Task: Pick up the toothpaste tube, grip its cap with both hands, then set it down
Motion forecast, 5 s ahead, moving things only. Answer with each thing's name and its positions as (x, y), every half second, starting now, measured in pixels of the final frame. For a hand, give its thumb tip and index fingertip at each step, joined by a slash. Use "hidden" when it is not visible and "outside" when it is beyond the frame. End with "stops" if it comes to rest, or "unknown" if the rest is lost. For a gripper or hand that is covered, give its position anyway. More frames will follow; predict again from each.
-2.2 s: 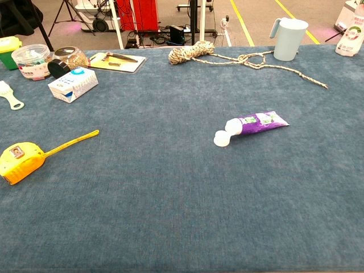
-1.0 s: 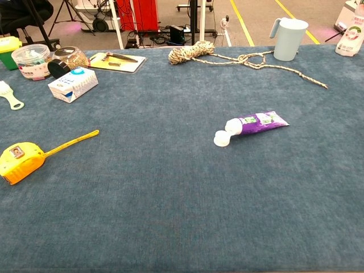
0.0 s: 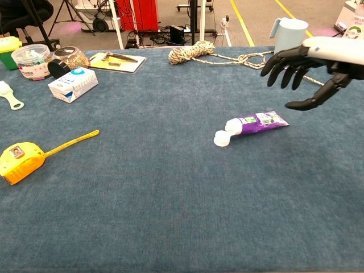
purple toothpaste tube: (253, 125) (253, 125) (253, 125) (252, 124) (252, 124) (251, 125) (261, 128) (275, 124) (283, 118) (282, 115) (261, 120)
left robot hand: outside outside outside outside outside outside outside outside outside (45, 84)/(80, 31) (113, 88)/(155, 22)
right robot hand: (287, 105)/(262, 75) (266, 117)/(245, 94) (253, 122)/(234, 102) (247, 126)/(229, 107) (252, 131)/(234, 114) (252, 133)/(237, 117) (252, 134)/(243, 117) (260, 128)/(255, 110) (265, 121)/(262, 101) (261, 118)/(259, 94) (240, 123)/(237, 96)

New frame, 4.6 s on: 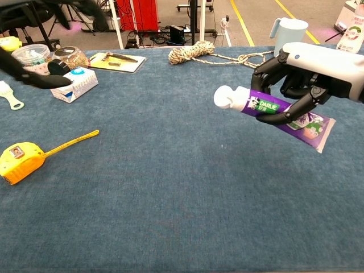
purple toothpaste tube: (279, 114) (257, 121) (233, 118) (225, 117) (223, 112) (222, 110) (223, 112) (226, 121) (229, 127) stops
left robot hand: (69, 82)/(105, 27) (123, 90)/(168, 21) (144, 104)/(189, 35) (161, 108)/(204, 42) (168, 111)/(213, 44) (173, 108)/(218, 39) (178, 92)/(222, 17) (176, 85)/(222, 8) (181, 89)/(228, 12) (183, 92)/(227, 25) (171, 102)/(212, 34)
right robot hand: (258, 118)/(255, 92) (235, 124)/(232, 97) (212, 121)/(209, 91) (202, 120)/(200, 89) (200, 114)/(198, 82) (199, 112)/(198, 79) (204, 120)/(203, 81) (209, 130)/(206, 90) (210, 135)/(206, 96) stops

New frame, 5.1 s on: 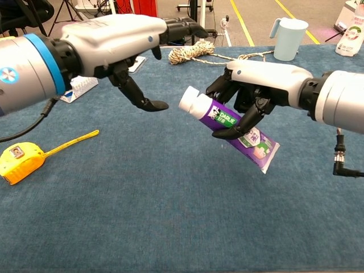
purple toothpaste tube: (231, 126) (226, 125) (213, 125) (210, 120) (209, 115) (208, 115) (212, 113) (210, 110) (209, 106) (217, 109) (243, 122)
left robot hand: (167, 106)/(206, 36) (182, 49)/(190, 41) (214, 29)/(216, 46) (228, 38)/(222, 56) (232, 45)/(221, 62) (234, 43)/(222, 59) (241, 43)/(229, 55) (242, 24)/(233, 42) (244, 11)/(236, 34) (228, 9)/(224, 28) (164, 2)/(174, 8)
right robot hand: (214, 134)/(208, 95) (207, 132)/(203, 93) (195, 131)/(193, 92) (190, 125)/(191, 86) (188, 119)/(189, 82) (187, 118)/(191, 81) (190, 116)/(196, 81) (188, 111)/(196, 77) (186, 108)/(197, 74) (195, 110)/(204, 77) (223, 126)/(223, 93)

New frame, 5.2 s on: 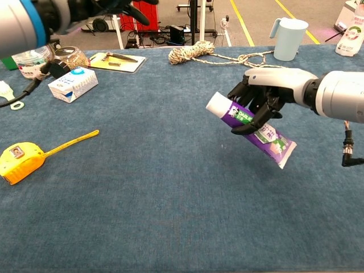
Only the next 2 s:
purple toothpaste tube: (251, 126) (258, 136) (260, 131) stops
left robot hand: (142, 0)/(157, 2) (105, 0)/(121, 2) (91, 0)/(97, 1) outside outside
right robot hand: (233, 131)/(229, 98) (230, 122)/(226, 92) (296, 88)/(295, 69) (362, 72)/(363, 51) outside

